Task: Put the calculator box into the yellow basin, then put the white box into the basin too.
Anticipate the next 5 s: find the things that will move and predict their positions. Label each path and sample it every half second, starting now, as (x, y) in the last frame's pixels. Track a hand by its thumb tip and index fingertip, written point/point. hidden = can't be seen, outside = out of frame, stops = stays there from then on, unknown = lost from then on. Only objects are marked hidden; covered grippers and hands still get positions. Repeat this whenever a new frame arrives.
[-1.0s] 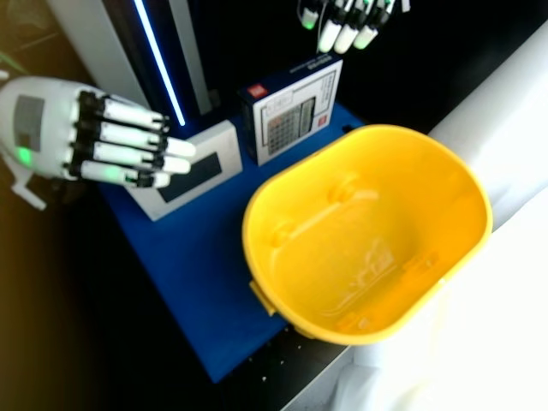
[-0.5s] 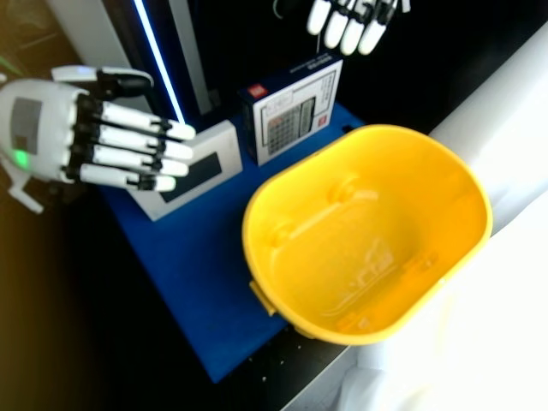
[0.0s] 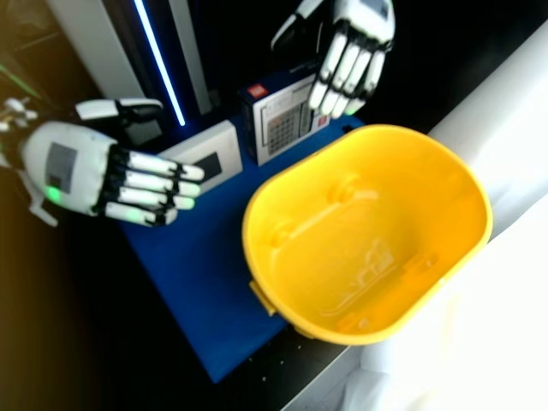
calculator box: (291, 109) (297, 112) (304, 89) (319, 39) (361, 12) (375, 142) (380, 187) (385, 231) (390, 267) stops
white box with dark rectangle: (182, 170) (186, 170) (188, 160) (191, 136) (202, 140) (208, 138) (210, 136) (212, 134) (212, 126) (204, 95) (196, 64)
left robot hand: (162, 107)/(204, 174) (171, 156)/(204, 184) (170, 150)/(198, 173) (164, 130)/(198, 153) (178, 134)/(211, 154) (188, 134)/(220, 153) (190, 132)/(221, 152) (191, 131)/(222, 150) (189, 122)/(220, 141) (174, 84)/(207, 102) (160, 45)/(194, 62)
right robot hand: (274, 47)/(313, 106) (278, 75)/(311, 135) (298, 56)/(312, 91) (313, 10)/(331, 22) outside (384, 77)/(411, 139) (379, 105)/(445, 168) (375, 132)/(478, 197) (372, 154)/(505, 221) outside outside

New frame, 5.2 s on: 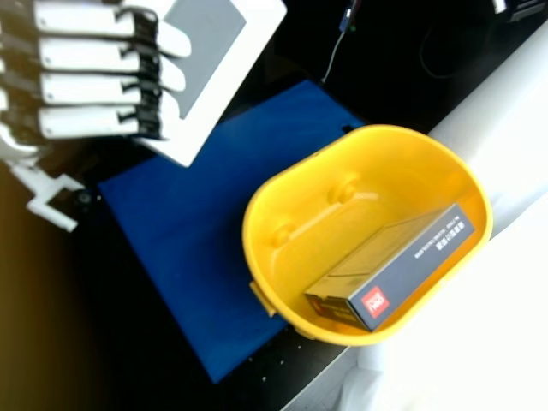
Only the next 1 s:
white box with dark rectangle: (193, 51) (246, 59) (310, 69)
left robot hand: (154, 30)/(188, 46) (205, 32)/(251, 51) (270, 39)/(330, 62)

